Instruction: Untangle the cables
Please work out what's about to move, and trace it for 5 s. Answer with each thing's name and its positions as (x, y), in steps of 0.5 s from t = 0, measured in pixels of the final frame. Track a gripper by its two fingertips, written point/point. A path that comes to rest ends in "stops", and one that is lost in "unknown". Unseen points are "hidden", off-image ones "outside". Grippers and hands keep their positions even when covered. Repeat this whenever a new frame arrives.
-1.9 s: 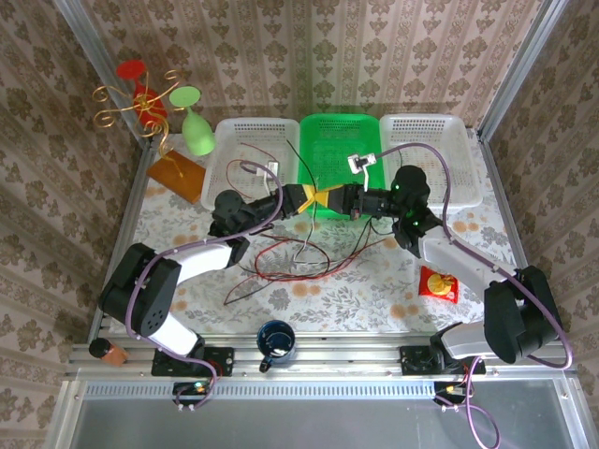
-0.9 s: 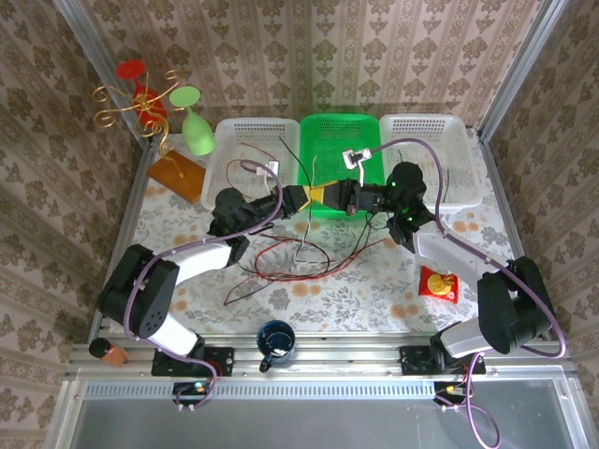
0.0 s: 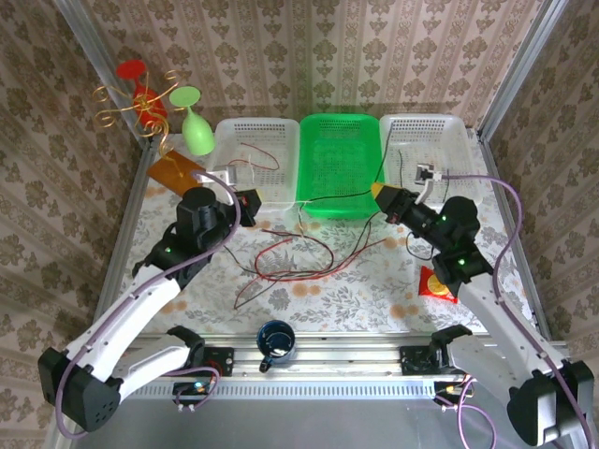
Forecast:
white cable: (280, 199) (278, 205) (255, 201) (204, 194) (177, 211) (199, 213) (246, 216) (271, 221) (273, 223) (270, 221) (267, 225)
black cable: (343, 192) (368, 197) (391, 198) (446, 202) (480, 216) (485, 213) (489, 143) (468, 92) (431, 134) (417, 174) (417, 182)
robot's left gripper: (257, 191)/(257, 191) (233, 187)/(233, 187) (201, 185)/(201, 185) (170, 191)/(170, 191) (177, 196)/(177, 196) (196, 192)/(196, 192) (258, 195)/(258, 195) (270, 197)/(270, 197) (270, 198)/(270, 198) (267, 199)/(267, 199) (264, 203)/(264, 203)
robot's right gripper: (374, 184)/(374, 184) (414, 186)/(415, 186) (453, 188)/(453, 188) (484, 201)/(485, 202) (508, 217)/(509, 218) (506, 215)/(506, 215) (504, 130)/(505, 131) (491, 59)/(492, 59) (444, 104)/(444, 104) (416, 166)/(417, 166) (420, 188)/(421, 188)

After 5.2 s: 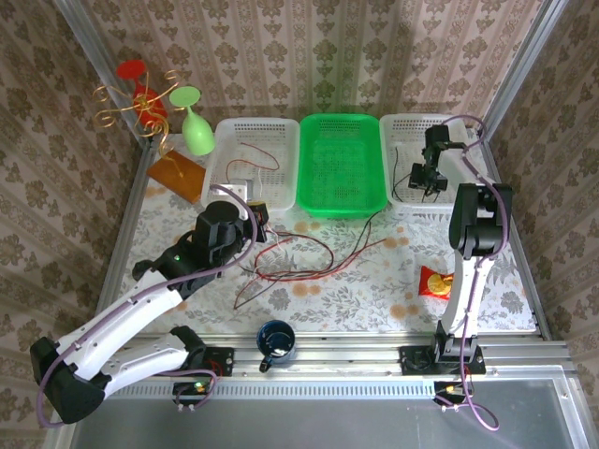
white cable: (267, 226) (266, 217) (306, 150) (339, 111) (335, 116) (332, 173) (335, 179) stops
robot's left gripper: (263, 204)/(263, 204) (270, 192)/(270, 193) (304, 124)/(304, 124) (343, 35)/(343, 35) (346, 74)/(346, 74) (345, 158)/(345, 158) (330, 179)/(347, 181) (288, 137)/(312, 142) (245, 165)/(268, 167) (252, 184)/(272, 184) (266, 145)/(290, 154)
robot's right gripper: (415, 185)/(427, 188) (416, 156)/(445, 164) (410, 172)/(438, 185) (413, 177)/(440, 191) (416, 176)/(443, 190) (415, 181)/(441, 195) (415, 183)/(441, 197) (414, 184)/(440, 199) (412, 186)/(437, 201) (410, 186)/(435, 201) (401, 210)/(423, 225)

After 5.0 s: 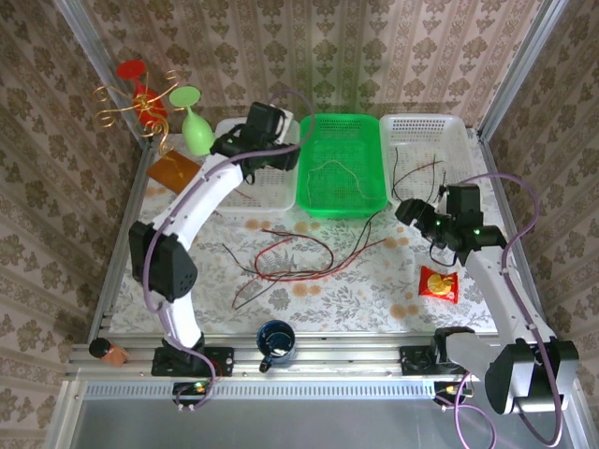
red cable: (307, 260) (307, 260) (307, 260) (307, 260) (307, 260) (309, 258) (321, 248) (321, 232) (312, 220) (302, 214) (300, 212)
red cable: (311, 263) (311, 263) (311, 263) (311, 263) (311, 263) (312, 260) (322, 246) (321, 227) (314, 213) (309, 205) (307, 204)
robot's left gripper: (266, 146)/(291, 154) (305, 224)/(323, 239) (311, 239)/(331, 250) (299, 232)/(320, 240) (298, 234)/(318, 242) (297, 234)/(318, 242) (300, 225)/(320, 231) (300, 220)/(319, 224) (293, 198)/(309, 197) (289, 189)/(304, 194) (291, 187)/(305, 187)
robot's right gripper: (401, 211)/(423, 226) (392, 241)/(405, 255) (366, 252)/(373, 258) (357, 254)/(361, 257) (353, 256)/(357, 259) (355, 255)/(356, 255) (365, 236)/(365, 237) (352, 210)/(352, 210) (328, 179)/(329, 179) (319, 169)/(319, 169) (314, 169)/(314, 169)

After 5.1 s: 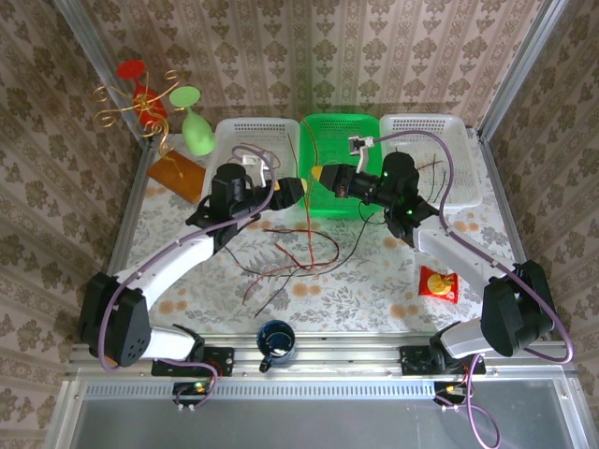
red cable: (300, 212) (301, 201) (286, 184) (271, 168) (253, 157) (207, 161) (197, 134) (219, 103) (240, 126) (254, 177) (256, 179)
red cable: (307, 204) (308, 202) (338, 192) (369, 181) (399, 179) (426, 211) (435, 224) (432, 222) (430, 221) stops
black cable: (299, 261) (299, 261) (299, 256) (300, 251) stops
red cable: (294, 256) (294, 256) (294, 252) (295, 247) stops
robot's left gripper: (291, 185)/(305, 183) (302, 176)/(302, 176) (272, 160)/(272, 160) (245, 146)/(245, 146) (212, 143)/(212, 143) (176, 143)/(177, 143) (191, 123)/(191, 123) (203, 63)/(204, 63) (234, 109)/(235, 110) (261, 170)/(261, 170) (265, 187)/(266, 187)
robot's right gripper: (314, 169)/(314, 169) (316, 167)/(316, 167) (355, 164)/(355, 164) (403, 164)/(403, 164) (448, 179)/(448, 180) (467, 193)/(468, 193) (463, 193)/(463, 193) (461, 193)/(462, 193) (456, 193)/(457, 193) stops

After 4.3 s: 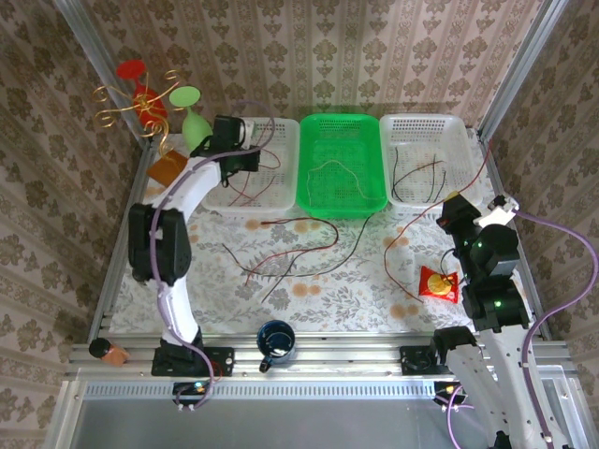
red cable: (429, 221) (428, 218) (427, 216) (417, 202) (373, 138) (314, 101) (269, 119) (258, 144) (259, 158) (260, 172) (261, 177)
robot's left gripper: (253, 157)/(253, 157) (265, 180)/(265, 180) (259, 185)/(271, 186) (245, 146)/(263, 148) (244, 184)/(262, 185) (234, 205)/(253, 203) (228, 223)/(248, 221) (227, 227)/(247, 224) (222, 226)/(242, 222) stops
robot's right gripper: (454, 193)/(454, 193) (453, 195)/(453, 195) (452, 195)/(452, 196) (450, 177)/(451, 177) (410, 103)/(411, 104) (325, 53)/(325, 54) (275, 60)/(275, 61) (265, 147)/(266, 148) (268, 171)/(268, 171) (270, 175)/(272, 175) (267, 167)/(278, 169)

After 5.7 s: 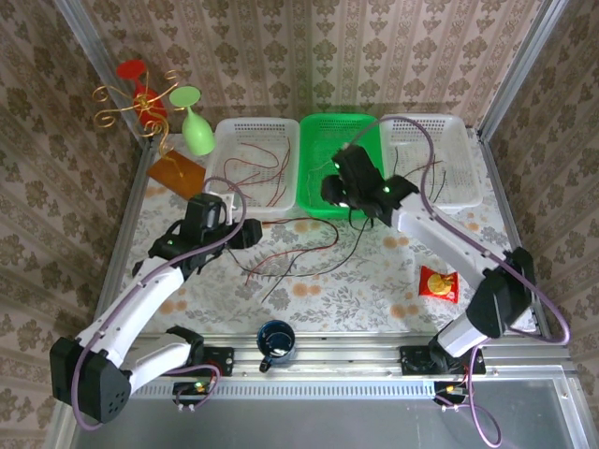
robot's left gripper: (238, 228)/(258, 228) (259, 230)/(279, 232) (265, 229)/(285, 232) (265, 229)/(285, 232) (265, 229)/(285, 232) (266, 229)/(285, 232) (265, 229)/(285, 232) (265, 229)/(285, 232) (265, 229)/(285, 232) (285, 229)/(303, 232) (299, 231)/(317, 234)
robot's right gripper: (328, 186)/(339, 187) (377, 236)/(388, 239) (374, 246)/(385, 251) (362, 240)/(372, 244) (356, 237)/(363, 240) (354, 240)/(361, 243) (355, 242)/(359, 244) (357, 245)/(358, 245) (360, 248)/(360, 248) (362, 243)/(363, 243) (360, 233)/(361, 234)

